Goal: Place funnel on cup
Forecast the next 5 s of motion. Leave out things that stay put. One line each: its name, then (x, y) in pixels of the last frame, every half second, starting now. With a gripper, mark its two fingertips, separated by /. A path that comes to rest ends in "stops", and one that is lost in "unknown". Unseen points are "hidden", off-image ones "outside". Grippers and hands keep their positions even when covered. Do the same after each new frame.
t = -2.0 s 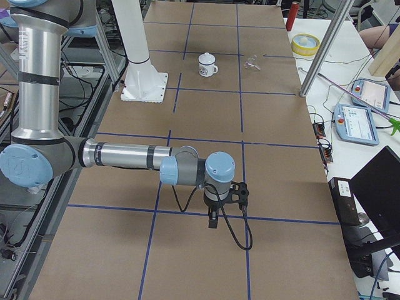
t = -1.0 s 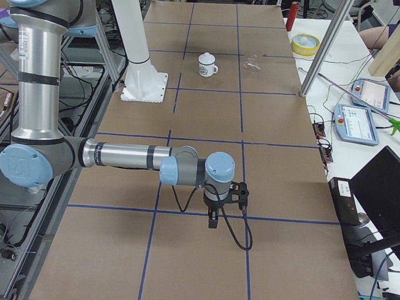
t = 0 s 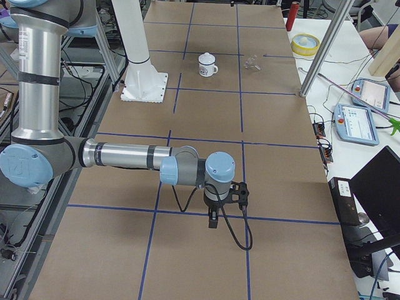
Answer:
white lid with knob: (207, 58) (207, 58) (207, 58) (207, 58) (207, 58) (207, 58) (208, 53) (210, 46) (211, 40) (210, 46) (208, 54)
robot's left gripper: (229, 5)/(230, 10) (230, 19)/(232, 23) (220, 35)/(224, 40) (210, 48)/(214, 54) (205, 52)/(209, 58) (205, 54)/(207, 59) (205, 55)/(207, 57) (212, 39)/(214, 42) (210, 35)/(211, 38) (208, 44)/(209, 47) (206, 53)/(208, 56)

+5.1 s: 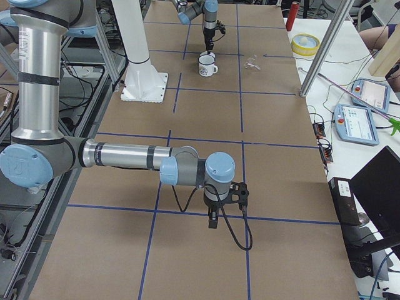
clear funnel: (252, 62) (252, 62) (252, 62) (252, 62) (252, 62) (253, 61) (254, 60) (255, 58) (243, 51) (226, 43) (217, 47)
robot's left gripper: (206, 54)/(207, 56) (205, 53)/(207, 57) (213, 44)/(218, 49) (233, 46)/(243, 46) (250, 53)/(260, 47) (252, 59)/(262, 53) (256, 59)/(261, 57) (259, 55)/(259, 55) (254, 47)/(255, 46) (234, 42)/(235, 42) (220, 47)/(221, 47)

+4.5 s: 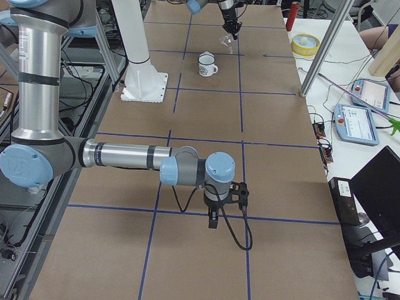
clear funnel: (226, 43) (217, 47) (207, 51) (204, 54) (204, 55) (204, 56) (205, 57) stops
robot's left gripper: (234, 42)/(235, 42) (220, 47)/(221, 47) (212, 56)/(213, 56) (212, 59)/(212, 60) (211, 62)/(211, 62) (211, 62)/(211, 62) (211, 63)/(212, 64) (209, 60)/(215, 65) (214, 46)/(222, 53) (228, 23)/(231, 30) (236, 0)/(236, 7)

